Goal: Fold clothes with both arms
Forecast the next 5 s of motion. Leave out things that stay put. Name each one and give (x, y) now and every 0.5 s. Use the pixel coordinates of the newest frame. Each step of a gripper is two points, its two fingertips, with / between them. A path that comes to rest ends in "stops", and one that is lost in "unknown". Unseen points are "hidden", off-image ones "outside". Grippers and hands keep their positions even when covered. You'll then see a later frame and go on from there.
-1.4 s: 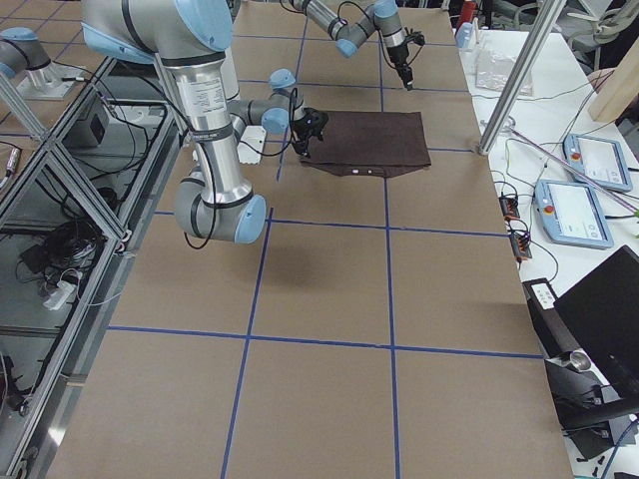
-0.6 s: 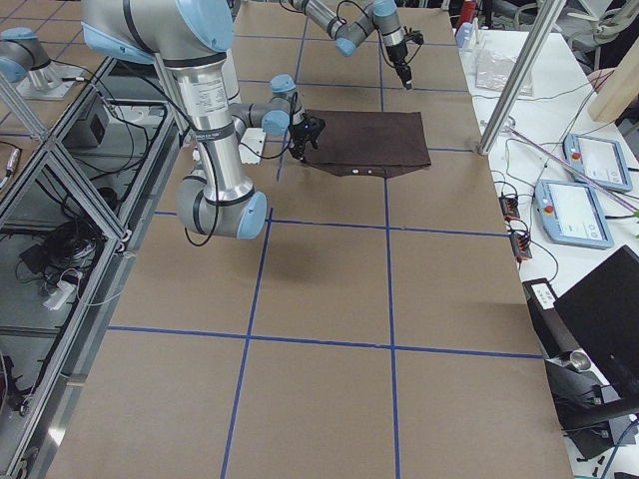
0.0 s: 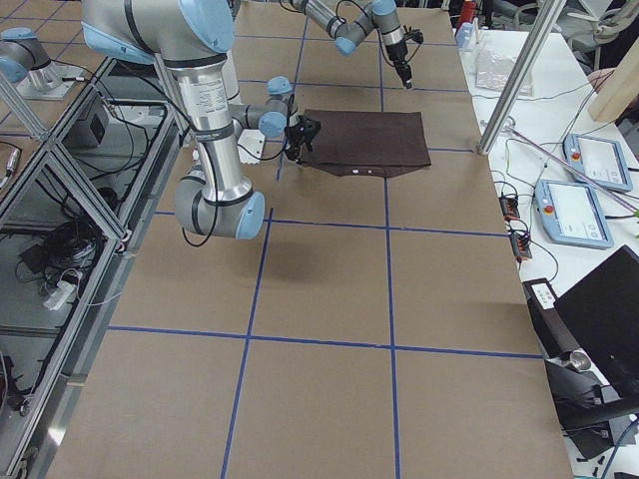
robot's left gripper: (405, 87)/(408, 89) (403, 85)/(406, 87) (403, 84)/(406, 87) (403, 84)/(406, 87) (403, 84)/(406, 87) (397, 80)/(400, 83) (362, 85)/(366, 87) (317, 105)/(322, 108) (299, 113)/(304, 118) stops
robot's right gripper: (310, 152)/(299, 164) (310, 155)/(302, 165) (313, 157)/(304, 166) (313, 157)/(306, 165) (310, 160)/(310, 161) (310, 157)/(309, 158) (305, 151)/(304, 152) stops

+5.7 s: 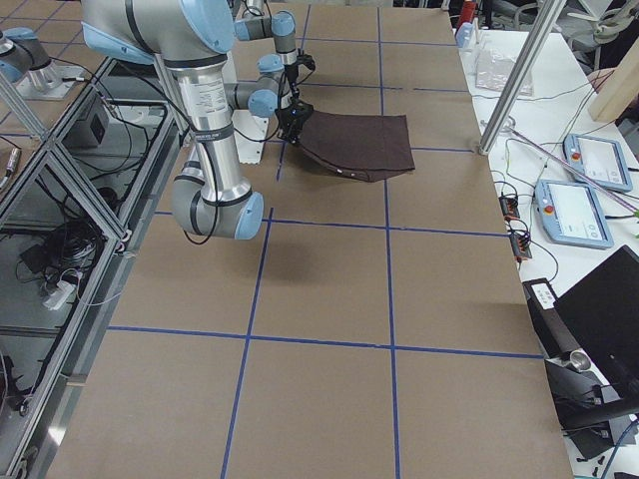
dark brown T-shirt: (354, 143) (357, 145) (360, 147) (364, 148) (369, 148) (375, 148) stops
robot's left gripper: (293, 108)/(293, 108) (303, 92)/(303, 92) (344, 87)/(345, 87) (374, 98)/(374, 99) (403, 101)/(405, 103) (403, 85)/(408, 90) (402, 50)/(404, 55) outside/(395, 2) outside outside outside
robot's right gripper: (297, 146)/(296, 146) (302, 130)/(301, 131) (344, 130)/(344, 131) (374, 138)/(373, 138) (412, 148)/(410, 150) (432, 139)/(420, 155) (444, 179)/(436, 202) (428, 219)/(430, 248) (392, 225)/(394, 255) (388, 229)/(389, 259) (387, 231)/(387, 261)

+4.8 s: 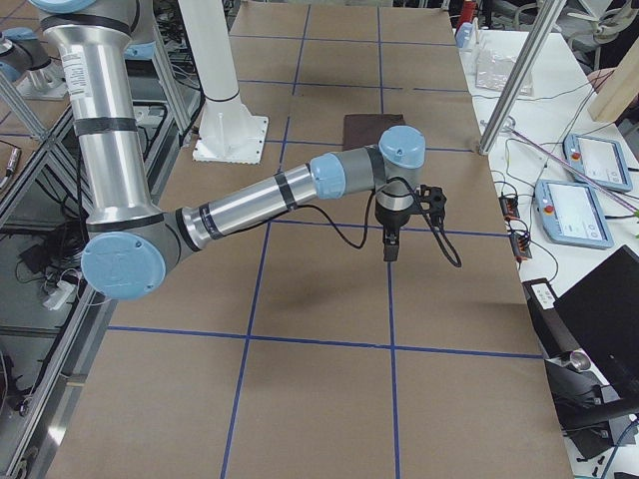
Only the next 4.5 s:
robot's right gripper: (388, 229)/(389, 259) (383, 236)/(384, 266) (390, 251)/(389, 281) (378, 259)/(377, 289) (372, 261)/(370, 292) (369, 268)/(366, 299) (353, 285)/(346, 317) (348, 288)/(341, 319) (348, 288)/(341, 319) (351, 297)/(344, 329)

